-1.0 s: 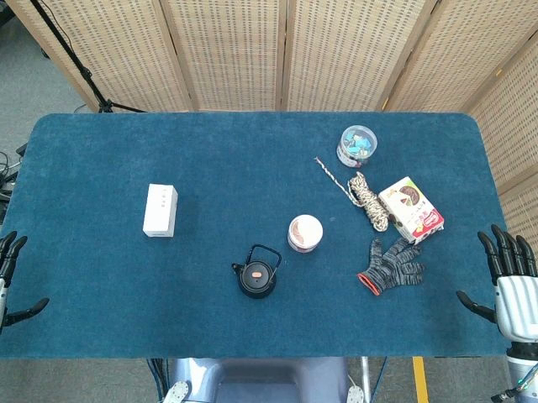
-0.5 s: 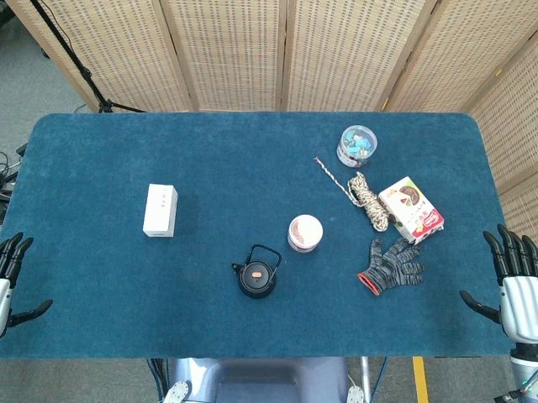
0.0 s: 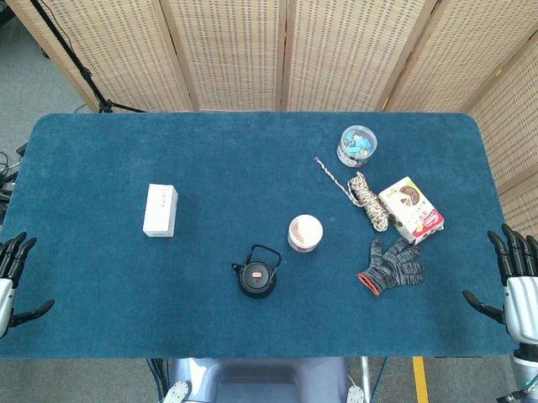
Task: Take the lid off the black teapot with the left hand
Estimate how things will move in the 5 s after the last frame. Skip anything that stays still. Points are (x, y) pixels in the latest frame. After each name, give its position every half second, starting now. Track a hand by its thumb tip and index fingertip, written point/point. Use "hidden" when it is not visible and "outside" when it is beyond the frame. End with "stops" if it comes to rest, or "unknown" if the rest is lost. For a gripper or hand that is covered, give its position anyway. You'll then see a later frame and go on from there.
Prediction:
black teapot lid with orange knob: (256, 275) (256, 275) (256, 275) (256, 275) (256, 275) (256, 275) (256, 275) (256, 275) (255, 273) (231, 257) (210, 254)
left robot hand: (54, 301)/(36, 238) (123, 293)/(131, 254) (200, 284)/(209, 257) (241, 279)/(251, 258) (251, 277)/(262, 256) (253, 276)/(263, 257) (255, 276)/(266, 260) (255, 276)/(266, 261) (251, 274)/(261, 259) (227, 259)/(235, 247) (206, 255)/(214, 244)

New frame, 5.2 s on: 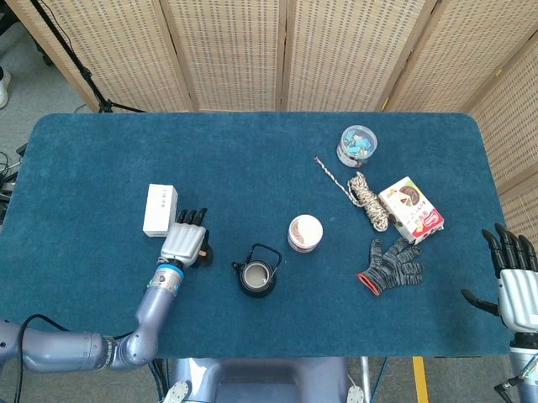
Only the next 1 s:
left robot hand: (198, 256)/(206, 246) (196, 257)/(207, 209) (122, 256)/(114, 195)

